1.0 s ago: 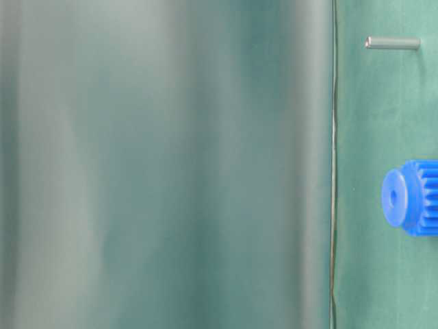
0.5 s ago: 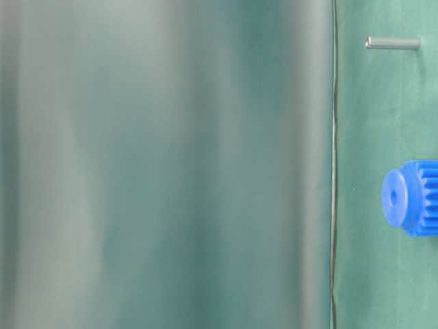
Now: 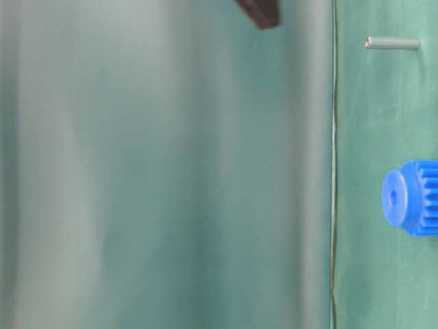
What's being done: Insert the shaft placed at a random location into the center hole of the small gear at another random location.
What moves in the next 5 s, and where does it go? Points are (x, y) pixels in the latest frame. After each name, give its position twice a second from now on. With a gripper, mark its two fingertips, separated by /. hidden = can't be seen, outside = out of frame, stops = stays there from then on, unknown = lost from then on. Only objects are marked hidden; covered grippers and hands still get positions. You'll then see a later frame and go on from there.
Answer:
silver metal shaft: (393, 43) (393, 43) (392, 43) (386, 43) (369, 73) (347, 119) (324, 165) (320, 194) (350, 199) (360, 199) (341, 201)
black robot gripper: (274, 24)/(264, 26) (351, 46)/(334, 42) (370, 51)/(361, 48) (367, 52)/(363, 50) (349, 82)/(346, 80) (326, 128)/(323, 126) (302, 175)/(299, 172) (297, 204)/(295, 201) (327, 211)/(324, 208) (337, 212)/(333, 208) (317, 214)/(314, 210)

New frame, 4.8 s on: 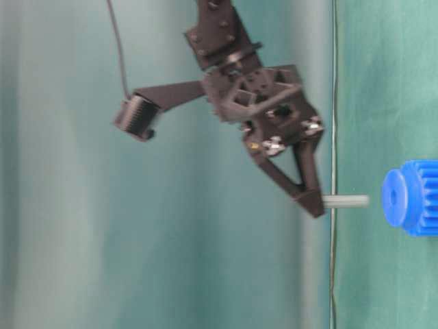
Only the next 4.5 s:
silver metal shaft: (342, 202) (341, 201) (379, 199) (399, 199) (411, 198) stops
black robot gripper: (318, 214)/(315, 210) (317, 214)/(313, 210) (355, 214)/(351, 210) (376, 213)/(371, 209) (388, 212)/(383, 208) (385, 215)/(376, 207) (378, 221)/(357, 204) (310, 212)/(294, 200) (306, 180)/(291, 171) (292, 134)/(278, 129)

